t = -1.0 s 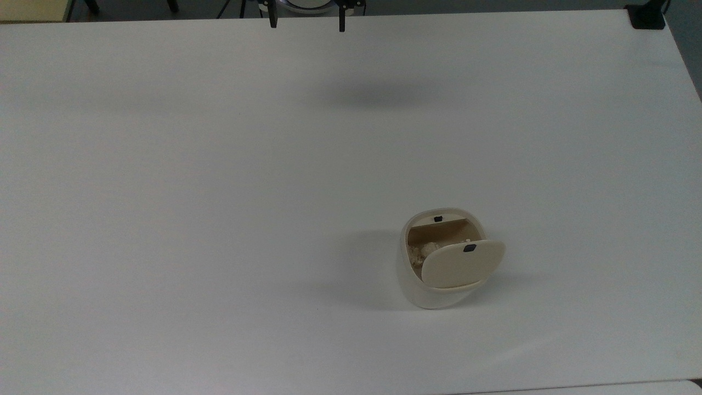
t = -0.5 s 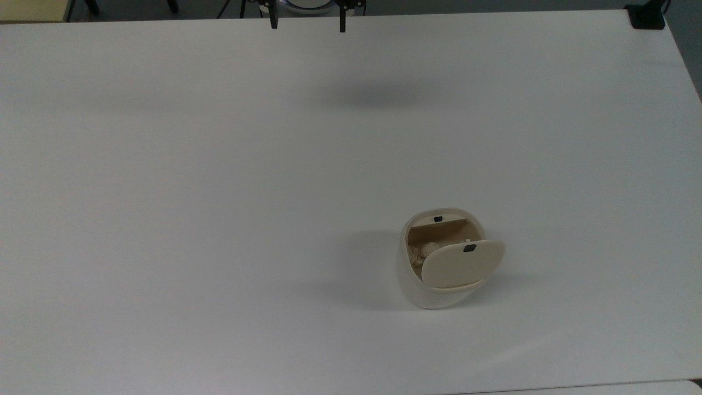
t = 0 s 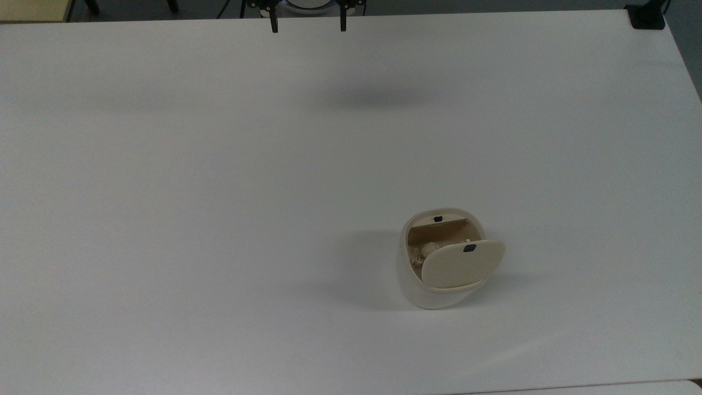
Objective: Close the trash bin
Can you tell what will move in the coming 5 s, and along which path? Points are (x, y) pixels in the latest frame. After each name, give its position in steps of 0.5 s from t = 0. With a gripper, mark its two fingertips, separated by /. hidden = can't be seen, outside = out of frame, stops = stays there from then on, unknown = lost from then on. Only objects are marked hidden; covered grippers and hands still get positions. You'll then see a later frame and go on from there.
cream trash bin lid: (461, 264) (461, 264) (461, 264) (461, 264) (461, 264) (461, 264) (462, 264) (457, 263) (447, 251) (444, 250) (440, 249)
gripper: (278, 30)/(340, 30) (298, 86)/(339, 81) (386, 149)/(387, 149) (440, 217)/(440, 218) (470, 244)/(470, 244) (473, 260)/(473, 260) (475, 258)/(476, 258) (459, 249)/(460, 249) (432, 238)/(432, 238) (423, 233)/(423, 233) (423, 230)/(423, 230)

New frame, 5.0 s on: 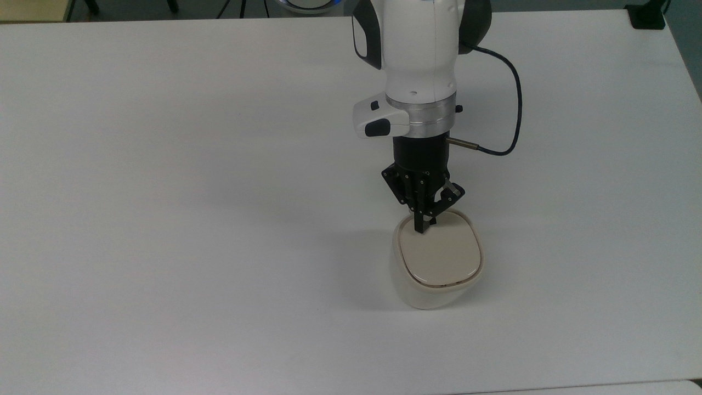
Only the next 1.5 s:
gripper: (423, 230)/(423, 230) (422, 229)/(423, 229) (395, 163)/(416, 174) (324, 37)/(378, 58)

